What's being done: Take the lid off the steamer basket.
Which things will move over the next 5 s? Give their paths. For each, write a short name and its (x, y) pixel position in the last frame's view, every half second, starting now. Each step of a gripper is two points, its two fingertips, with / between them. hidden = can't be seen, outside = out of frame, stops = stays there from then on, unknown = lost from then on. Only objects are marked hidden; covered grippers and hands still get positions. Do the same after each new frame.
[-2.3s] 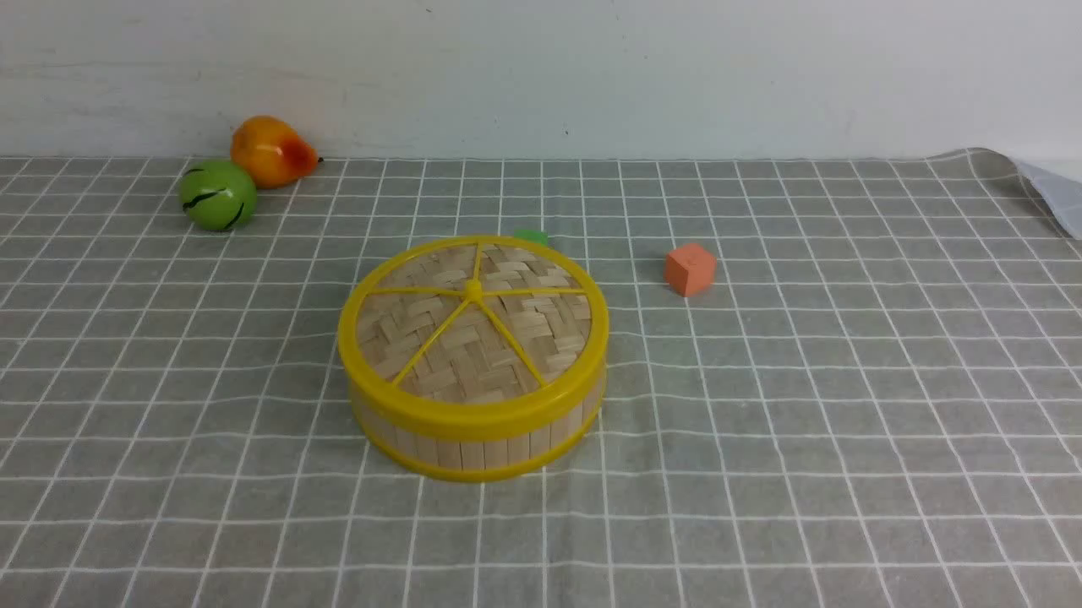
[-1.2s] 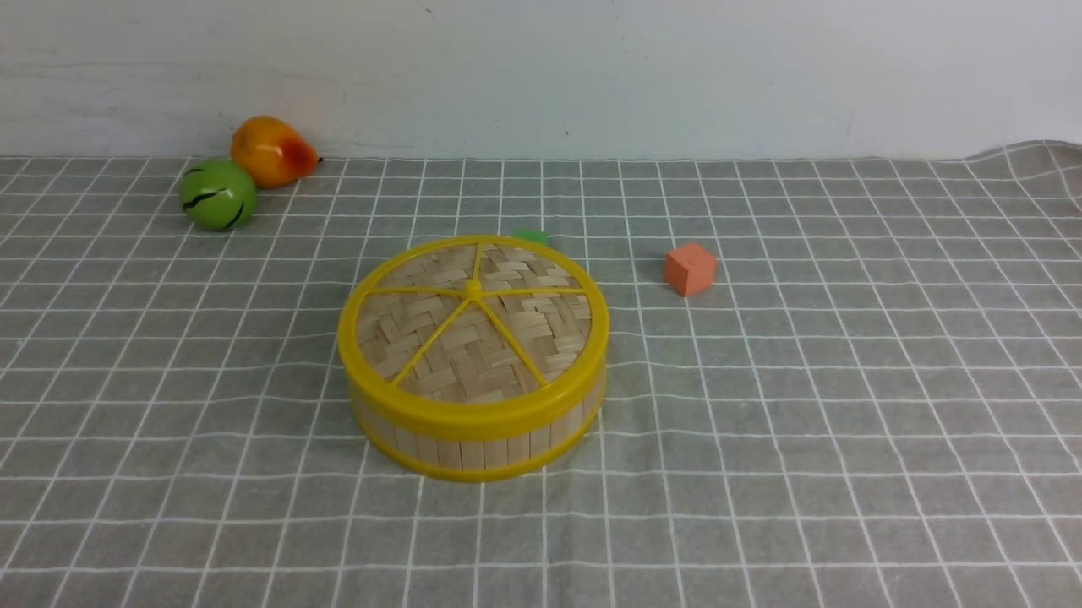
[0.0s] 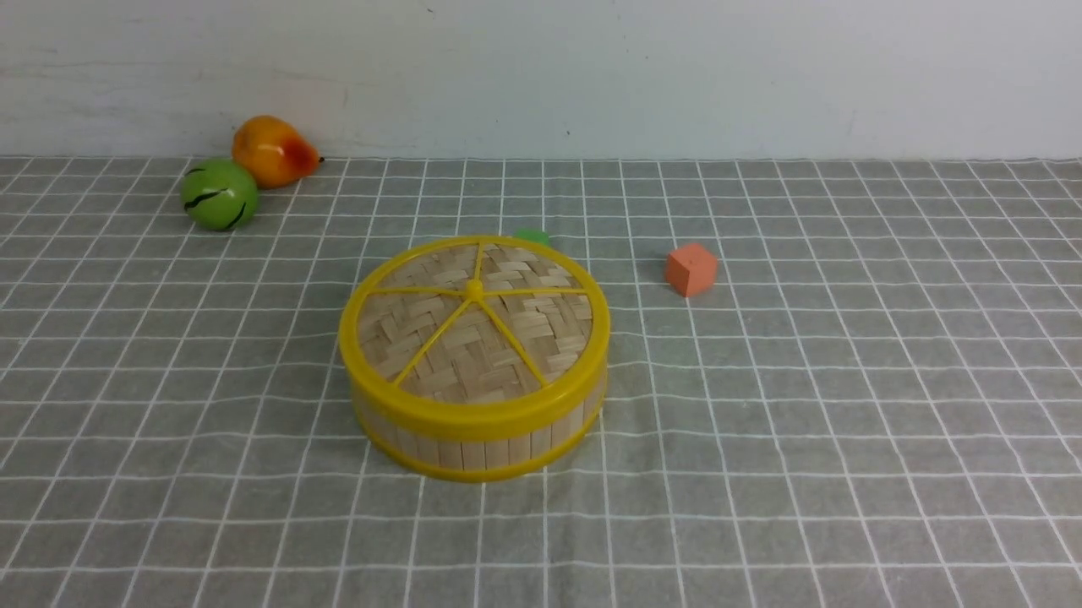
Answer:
yellow-rimmed woven steamer lid: (473, 333) (473, 333) (473, 333) (473, 333) (473, 333) (475, 325) (478, 307) (342, 211) (211, 274) (225, 337) (235, 345)
robot's left gripper: outside (26, 35)/(27, 35) (430, 181)/(430, 181) (447, 266)/(499, 274) (462, 283)/(503, 289) (470, 288)/(484, 290) (467, 261)/(482, 262) (412, 154)/(428, 155) (142, 209)/(160, 207) (195, 314)/(196, 314) (183, 312)/(183, 312)

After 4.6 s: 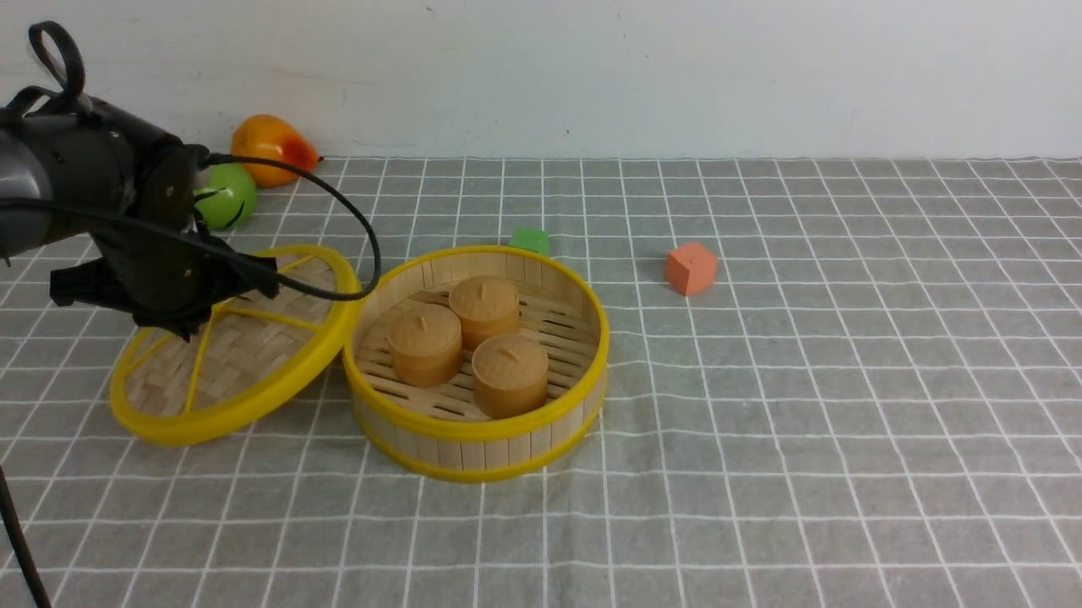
yellow-rimmed woven steamer lid: (235, 345) (235, 345) (235, 345) (238, 342) (222, 359) stops
robot's left gripper: (190, 321)/(191, 321) (192, 300)/(192, 300) (198, 293)/(236, 286) (208, 297)/(222, 294) (171, 251)/(171, 251) (199, 250)/(199, 250) (106, 245)/(107, 245) outside outside outside outside

